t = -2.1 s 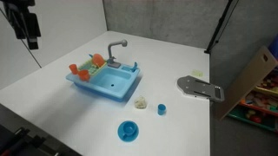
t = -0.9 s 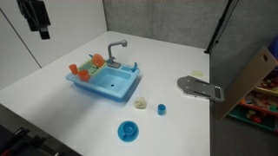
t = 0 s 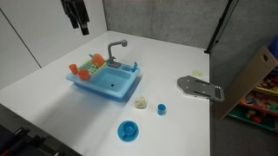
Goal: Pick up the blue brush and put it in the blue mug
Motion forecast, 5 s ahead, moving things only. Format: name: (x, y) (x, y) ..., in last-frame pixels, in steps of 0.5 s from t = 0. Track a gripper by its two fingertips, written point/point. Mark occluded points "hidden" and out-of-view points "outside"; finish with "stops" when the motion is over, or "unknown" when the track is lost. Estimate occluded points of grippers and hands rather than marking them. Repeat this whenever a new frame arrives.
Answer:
gripper: (86, 35)/(77, 29) (104, 47)/(96, 41) (114, 57)/(106, 51) (116, 58)/(109, 53) (117, 59)/(108, 54) (123, 63)/(112, 59) (130, 60)/(116, 58) (134, 58)/(119, 58) (137, 59)/(122, 59) (138, 60)/(123, 60) (138, 61)/(124, 61)

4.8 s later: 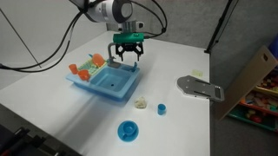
gripper: (138, 61)/(123, 61) (141, 60)/(126, 62) (143, 61)/(129, 63) (140, 61)/(126, 64) (140, 59)/(127, 63) (141, 60)/(128, 63) (142, 61)/(129, 64) (138, 64)/(133, 66) (136, 65)/(136, 65) (137, 63)/(136, 63) (137, 58)/(136, 58)

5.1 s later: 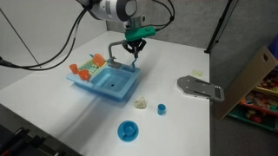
blue brush: (134, 62) (132, 65) (130, 68) (128, 71) (128, 72) (128, 75) (128, 78) (126, 81) (121, 83) (119, 84) (121, 87)
gripper: (137, 57)/(136, 58) (136, 59)/(135, 59) (132, 64)/(131, 64) (131, 65)/(130, 65) (131, 67)/(130, 67) (131, 70)/(130, 70) (132, 72)/(130, 72) (131, 74)/(130, 74) (124, 77)/(123, 77) stops

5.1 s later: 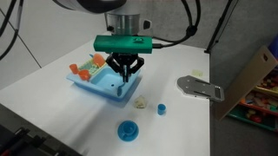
blue brush: (121, 88) (123, 99) (125, 103) (127, 107) (128, 114) (129, 121) (129, 122) (129, 123) (129, 124) stops
gripper: (127, 82)/(125, 81) (130, 95)/(128, 95) (131, 98)/(129, 98) (133, 102)/(131, 101) (134, 109)/(133, 109) (136, 116)/(134, 116) (134, 117)/(133, 117) (134, 118)/(132, 118) (135, 120)/(134, 120) stops

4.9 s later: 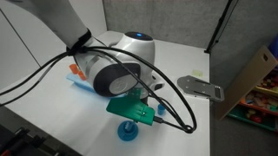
gripper: (137, 121)/(136, 121) (136, 123)/(135, 122) (140, 125)/(130, 121) (145, 124)/(126, 117) (145, 117)/(125, 110) (134, 104)/(114, 97) (125, 92)/(105, 85) (116, 80)/(95, 72) (106, 64)/(85, 55) (94, 43)/(72, 36) (76, 26)/(52, 21)

